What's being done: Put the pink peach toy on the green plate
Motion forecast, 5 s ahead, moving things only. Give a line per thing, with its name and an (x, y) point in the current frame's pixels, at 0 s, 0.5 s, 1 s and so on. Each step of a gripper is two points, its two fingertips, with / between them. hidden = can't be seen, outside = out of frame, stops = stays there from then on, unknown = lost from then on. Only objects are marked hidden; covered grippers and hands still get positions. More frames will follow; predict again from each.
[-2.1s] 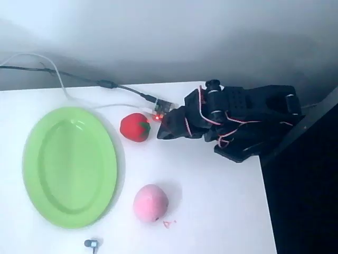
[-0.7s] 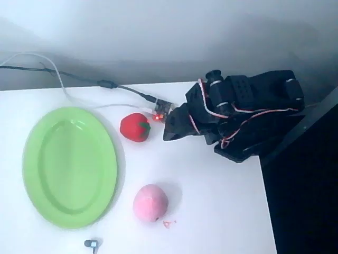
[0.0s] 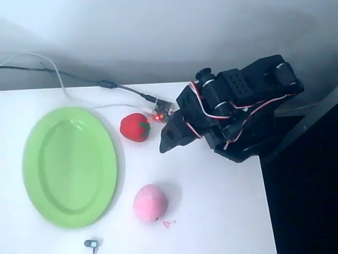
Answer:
gripper: (139, 154)/(139, 154) (135, 180)/(135, 180) (137, 181)/(137, 181) (135, 185)/(135, 185) (149, 186)/(152, 185) (154, 192)/(181, 192) (141, 202)/(170, 202) (117, 221)/(149, 222) (125, 233)/(156, 232) (123, 238)/(157, 236) (128, 239)/(142, 238)

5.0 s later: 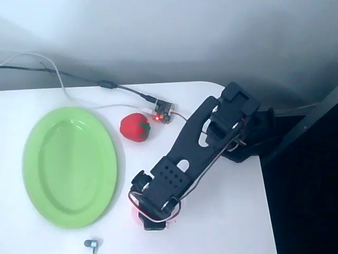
pink peach toy: (149, 210) (148, 206) (130, 192) (95, 175) (73, 163) (74, 164) (79, 160) stops
red strawberry toy: (135, 128) (135, 128) (135, 128) (135, 128) (135, 128) (135, 128) (135, 128) (135, 128) (135, 128) (135, 126) (136, 120)
gripper: (128, 239)/(142, 238) (131, 237)/(137, 236) (111, 207)/(117, 207) (60, 177)/(66, 176) (38, 166)/(45, 166) (36, 165)/(53, 167) (36, 165)/(74, 168) (23, 155)/(69, 167) (83, 142)/(122, 162) (116, 117)/(141, 145) (124, 112)/(142, 146)

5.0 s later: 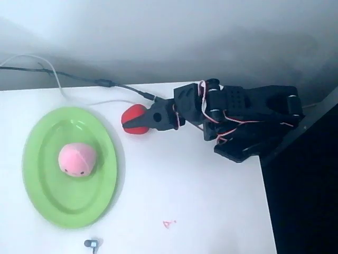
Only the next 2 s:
red strawberry toy: (136, 120) (133, 126) (131, 131) (133, 128) (135, 121)
gripper: (124, 112)/(142, 146) (119, 113)/(133, 151) (117, 117)/(131, 152) (117, 128)/(131, 140) (125, 139)/(139, 147)

